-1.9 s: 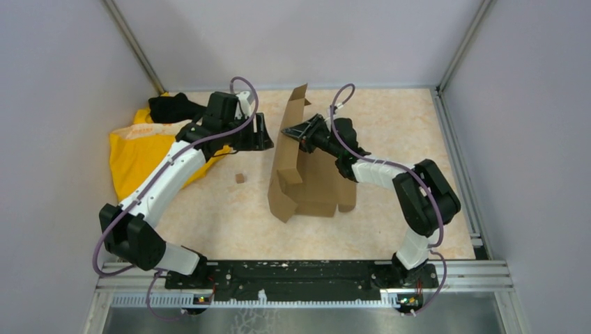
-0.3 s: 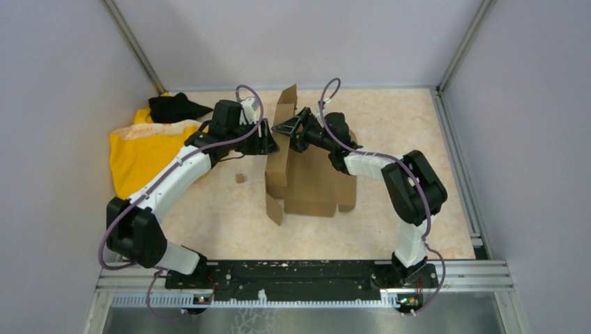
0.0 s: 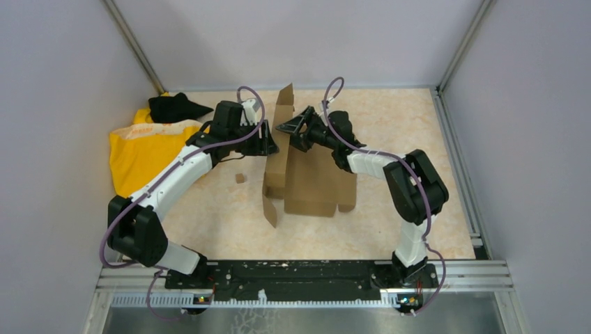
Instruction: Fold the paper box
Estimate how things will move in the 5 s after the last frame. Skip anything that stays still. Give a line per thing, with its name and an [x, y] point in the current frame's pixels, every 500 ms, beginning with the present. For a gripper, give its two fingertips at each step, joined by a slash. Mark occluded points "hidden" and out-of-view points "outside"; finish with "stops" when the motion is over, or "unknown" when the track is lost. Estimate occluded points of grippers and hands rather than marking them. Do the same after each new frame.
robot's left gripper: [263, 149]/[277, 149] [261, 148]/[275, 149] [261, 148]/[275, 149] [262, 146]/[276, 147] [266, 140]/[280, 142] [269, 133]/[283, 135] [270, 131]/[283, 133] stops
robot's right gripper: [277, 127]/[284, 137] [306, 140]/[312, 149] [319, 173]/[323, 176] [314, 195]/[317, 198] [307, 198]/[314, 201] [339, 147]/[346, 151] [351, 145]/[362, 148] [367, 140]/[378, 143] [358, 136]/[368, 138] [355, 139]/[363, 141] [362, 152]/[368, 153]

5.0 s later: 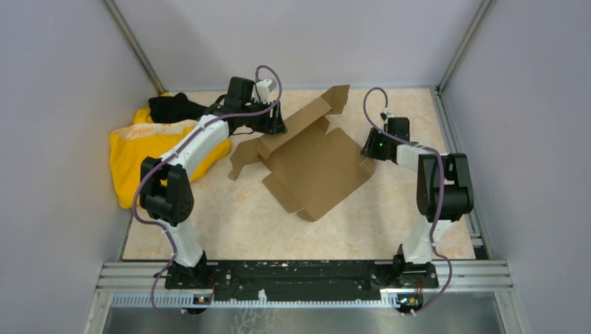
brown cardboard box: [307, 158] [307, 158] [305, 155] [305, 155] [304, 155] [304, 156] [304, 156] [302, 155] [303, 161] [308, 177] [313, 187]
robot's left gripper: [272, 128]/[285, 130] [273, 127]/[285, 129] [268, 120]/[281, 121] [268, 119]/[280, 121] [270, 122]/[281, 123] [271, 124]/[282, 125] [270, 125]/[282, 126] [268, 118]/[280, 118] [273, 122]/[284, 122] [268, 131]/[280, 130] [273, 134]/[285, 135]
robot's right gripper: [362, 152]/[368, 154] [366, 166]/[372, 167] [365, 163]/[375, 165] [366, 159]/[376, 161] [365, 169]/[369, 170] [362, 174]/[365, 175] [346, 173]/[354, 174] [316, 180]/[324, 179] [309, 195]/[317, 193] [322, 221]/[330, 219] [324, 183]/[337, 182]

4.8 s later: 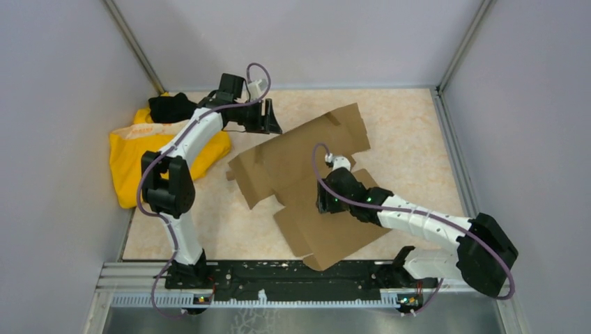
brown cardboard box: [312, 185] [315, 189] [317, 193] [318, 194] [318, 194] [319, 196] [321, 196] [324, 175] [323, 166] stops
robot's left gripper: [270, 132]/[282, 132] [277, 136]/[290, 137] [270, 122]/[287, 125] [265, 126]/[280, 129] [269, 138]/[282, 140] [270, 146]/[281, 147] [276, 146]/[277, 146] [276, 136]/[276, 136] [280, 122]/[280, 122] [289, 122]/[289, 122] [290, 133]/[290, 133]
robot's right gripper: [318, 203]/[331, 200] [337, 170]/[350, 172] [331, 173]/[343, 174] [329, 183]/[341, 183] [327, 183]/[339, 183] [326, 183]/[337, 183] [326, 184]/[337, 184] [341, 168]/[352, 170] [348, 170]/[356, 173] [344, 182]/[351, 186] [332, 187]/[339, 191]

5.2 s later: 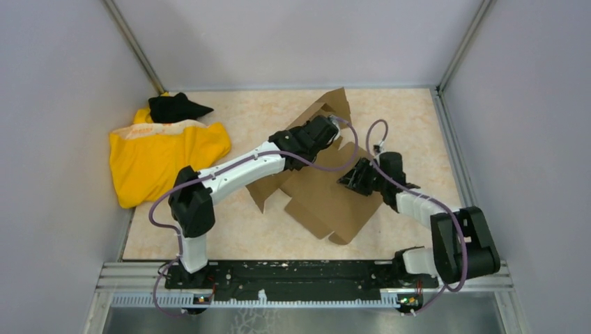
brown cardboard box: [320, 170] [327, 177] [328, 180] stops
robot's left gripper: [287, 136]/[287, 136] [287, 141]/[287, 141] [297, 142]/[297, 142] [297, 142]/[297, 142] [297, 143]/[297, 143] [295, 144]/[295, 144] [295, 143]/[295, 143] [297, 146]/[297, 146] [300, 149]/[300, 149] stops
robot's right gripper: [339, 180]/[346, 184] [367, 123]/[371, 128] [365, 119]/[367, 125] [368, 113]/[369, 118] [354, 117]/[355, 121] [350, 129]/[351, 133] [346, 132]/[347, 135] [342, 144]/[345, 146] [339, 143]/[344, 144] [336, 140]/[343, 138] [330, 138]/[336, 136]

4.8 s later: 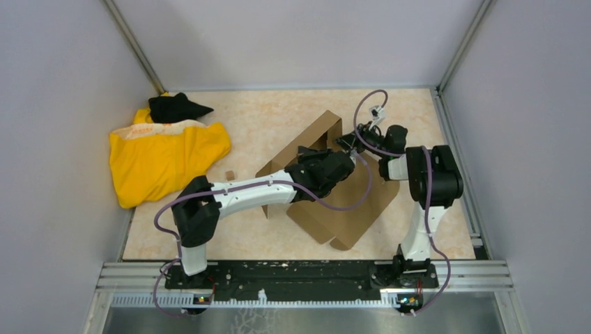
brown cardboard box: [328, 181] [325, 186] [323, 191] [320, 196] [322, 200] [322, 198] [322, 194] [322, 192] [323, 191] [316, 181] [310, 176]
robot's left gripper: [302, 149]/[302, 149] [302, 149]/[302, 149] [303, 149]/[303, 149] [299, 152]/[299, 152] [299, 160]/[299, 160] [299, 160]/[299, 160] [298, 160]/[298, 160] [300, 159]/[300, 159] [303, 158]/[303, 158] [307, 160]/[310, 165] [307, 155]/[311, 161]
robot's right gripper: [333, 139]/[340, 136] [330, 135]/[333, 134] [331, 134]/[332, 134] [341, 152]/[342, 152] [342, 156]/[345, 156] [338, 154]/[343, 153] [333, 147]/[335, 147] [338, 145]/[339, 145] [344, 144]/[345, 144] [350, 145]/[351, 145] [351, 148]/[352, 148]

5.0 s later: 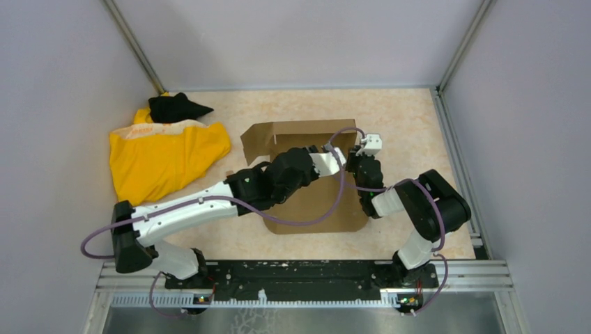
brown cardboard box: [309, 175] [308, 180] [307, 181] [307, 181] [307, 179] [307, 173] [312, 176] [320, 188] [322, 199] [325, 198] [328, 199]
robot's left gripper: [306, 153]/[310, 159] [302, 109]/[306, 112] [302, 124]/[306, 126] [304, 124]/[307, 126] [303, 123]/[307, 125] [305, 124]/[308, 126] [290, 120]/[294, 122] [280, 115]/[285, 118] [279, 124]/[284, 126] [276, 121]/[281, 124] [270, 121]/[275, 124]
robot's right gripper: [351, 148]/[352, 148] [345, 147]/[346, 147] [338, 147]/[341, 146] [332, 144]/[340, 143] [333, 137]/[335, 136] [338, 132]/[338, 132] [344, 133]/[345, 133] [349, 151]/[349, 151] [349, 163]/[349, 163] [350, 158]/[351, 158] [329, 151]/[329, 150]

